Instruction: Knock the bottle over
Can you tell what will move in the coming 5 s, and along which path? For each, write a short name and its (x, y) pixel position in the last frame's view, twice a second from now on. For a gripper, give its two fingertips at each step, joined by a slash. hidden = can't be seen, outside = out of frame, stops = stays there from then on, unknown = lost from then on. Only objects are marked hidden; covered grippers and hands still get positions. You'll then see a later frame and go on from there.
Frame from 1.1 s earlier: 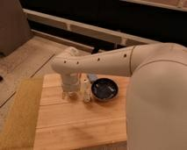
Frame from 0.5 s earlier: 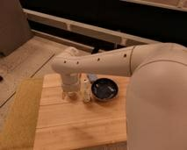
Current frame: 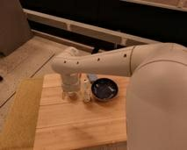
robot's right gripper: (66, 99)/(84, 97) (66, 99)/(84, 97) (69, 98)/(87, 97) (72, 91)/(89, 89) (71, 87)/(87, 83) (75, 86)/(91, 81) (82, 83)/(97, 77) (72, 84)/(88, 78) (69, 96)/(86, 93) (67, 98)/(83, 96) (72, 93)/(88, 90)

